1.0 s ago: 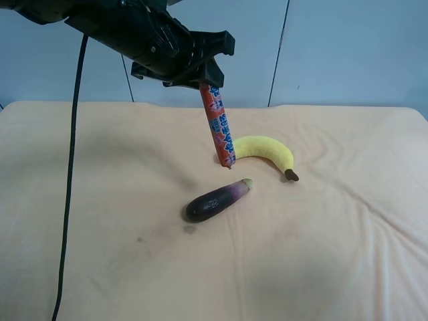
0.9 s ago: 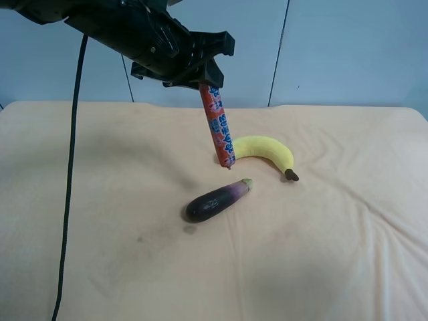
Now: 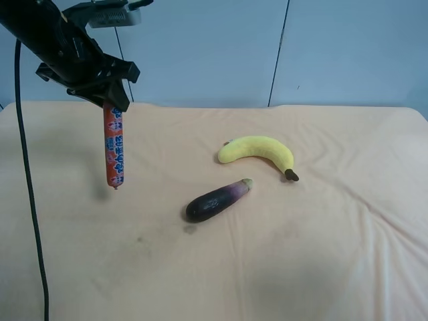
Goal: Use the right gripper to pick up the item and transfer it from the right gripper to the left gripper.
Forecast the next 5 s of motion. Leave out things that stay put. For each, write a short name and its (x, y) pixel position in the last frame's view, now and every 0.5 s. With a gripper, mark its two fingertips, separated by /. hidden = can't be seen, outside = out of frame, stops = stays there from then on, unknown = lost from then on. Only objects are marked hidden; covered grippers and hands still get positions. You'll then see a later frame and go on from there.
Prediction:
red sausage with blue label: (114, 144) (112, 163) (122, 169) (126, 168) stops
left gripper: (106, 108)/(125, 111) (108, 131)/(125, 134) (120, 138)/(135, 142) (120, 134)/(148, 140) (116, 127)/(157, 135) (107, 119)/(152, 127) (89, 108)/(138, 116) outside outside outside outside

